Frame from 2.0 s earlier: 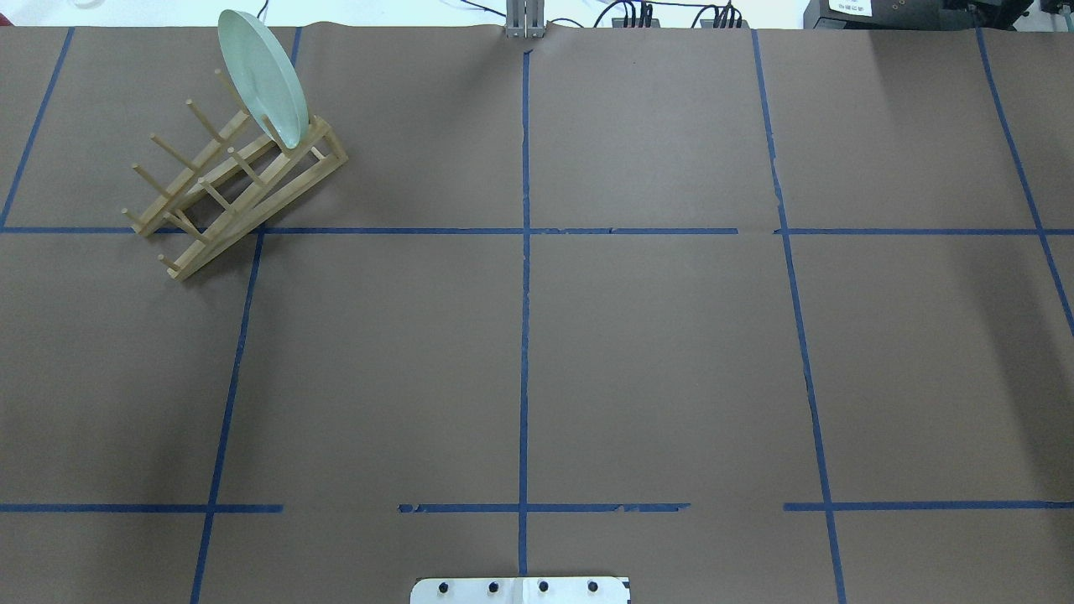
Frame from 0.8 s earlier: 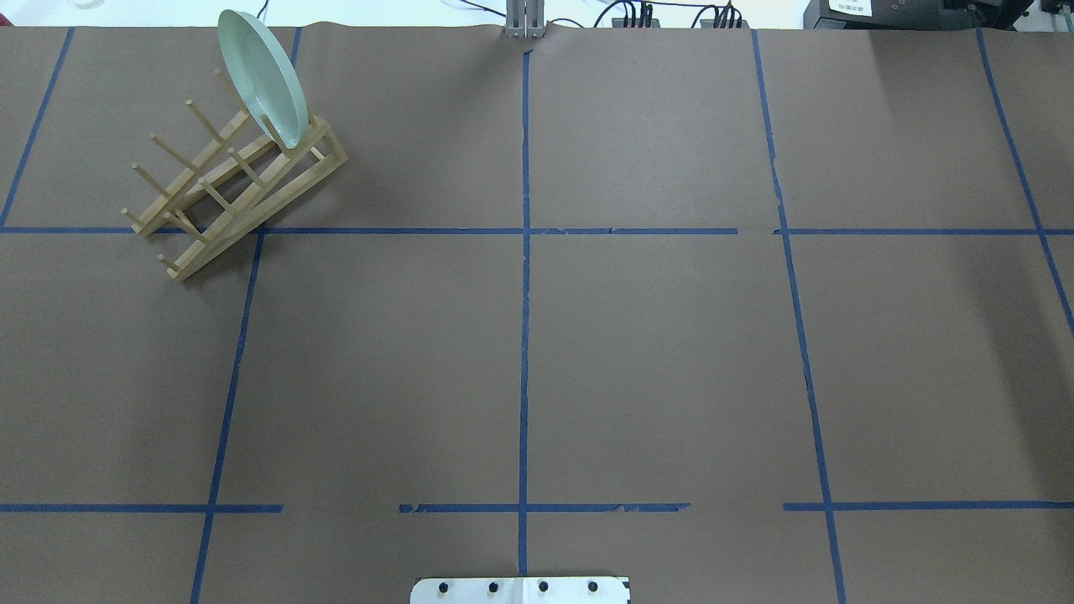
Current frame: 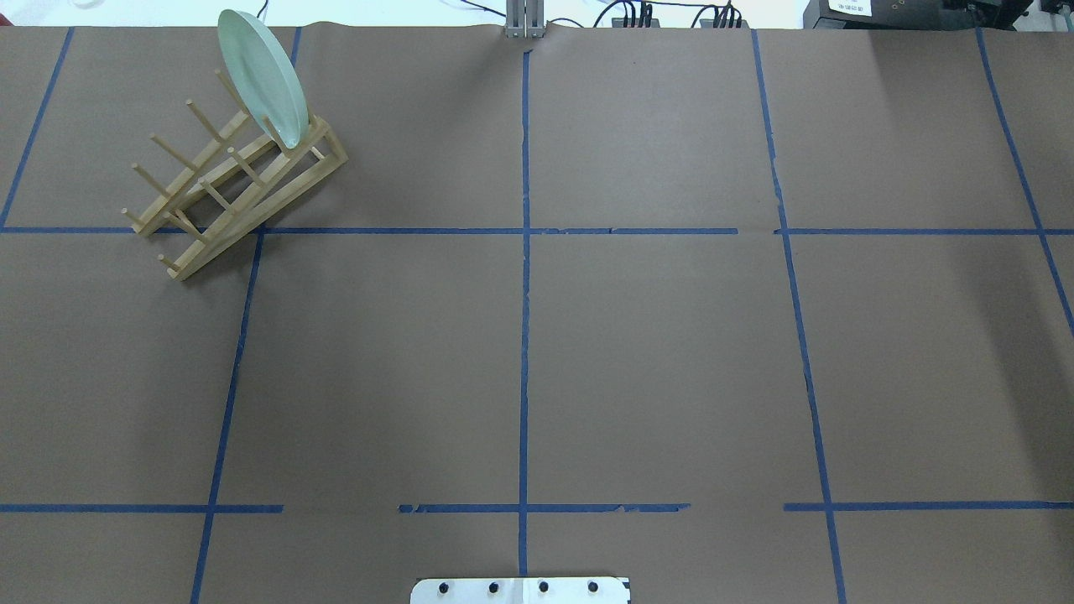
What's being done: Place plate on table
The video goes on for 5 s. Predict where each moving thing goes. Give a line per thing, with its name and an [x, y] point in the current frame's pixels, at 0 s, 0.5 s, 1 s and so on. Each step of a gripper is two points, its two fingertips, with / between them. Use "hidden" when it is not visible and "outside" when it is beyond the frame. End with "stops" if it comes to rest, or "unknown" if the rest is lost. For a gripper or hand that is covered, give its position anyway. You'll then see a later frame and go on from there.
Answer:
pale green plate: [263, 79] [263, 79] [263, 79] [263, 79] [263, 79] [263, 79] [263, 79] [254, 73] [213, 43] [171, 12] [167, 49]
robot's left gripper: outside [92, 32]/outside [180, 64]/[214, 8] [218, 56]/[254, 1] [237, 53]/[272, 2] [259, 47]/[279, 18] [266, 41]/[278, 25] [271, 35]/[274, 31] outside outside outside

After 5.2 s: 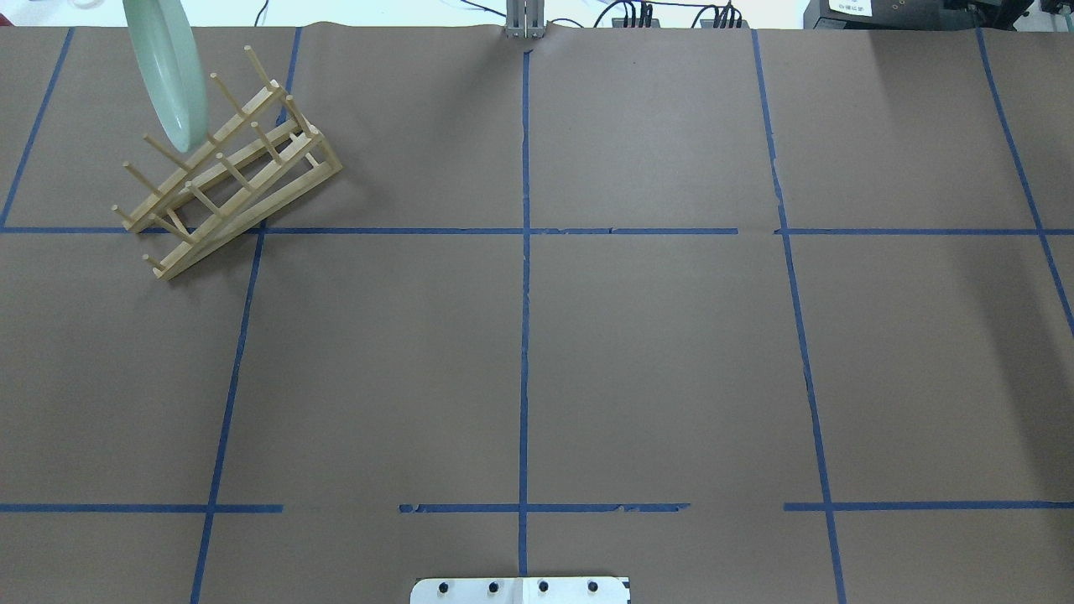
pale green plate: [166, 62] [227, 118] [286, 172] [316, 223] [335, 248] [370, 254] [404, 270] [425, 282] stops
robot's left gripper: outside [269, 71]/[272, 68] [334, 133]/[337, 132] [374, 205]/[377, 205] [393, 263]/[396, 264] [426, 288]/[429, 289] [454, 294]/[457, 295] [444, 278]/[479, 298] [385, 209]/[453, 242] [250, 122]/[329, 143] [37, 64]/[116, 94]

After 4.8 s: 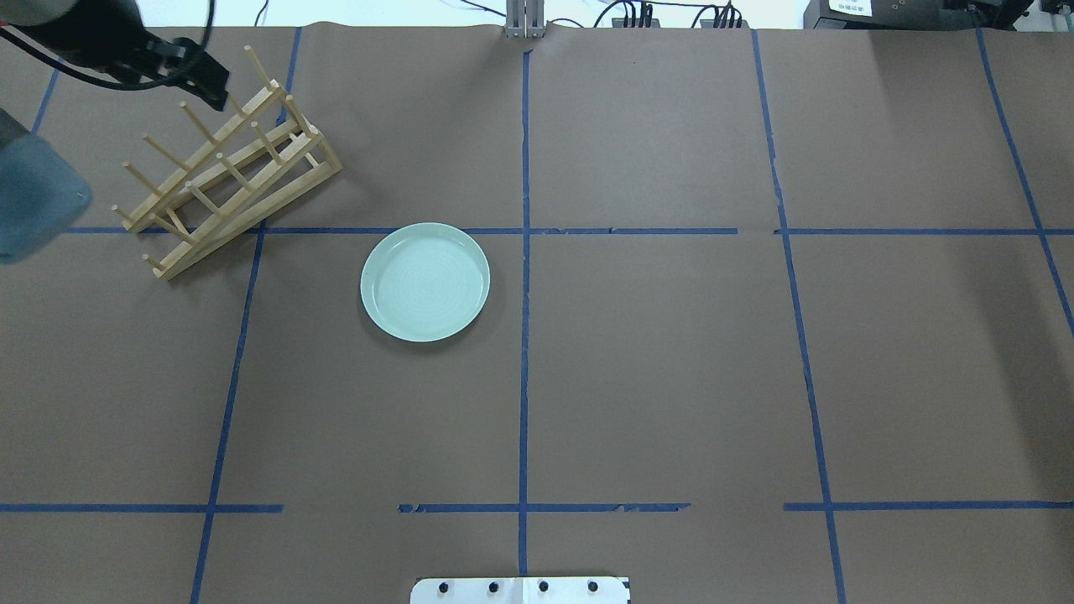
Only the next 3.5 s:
robot's left gripper: [144, 84]/[224, 105] outside outside outside outside outside stops

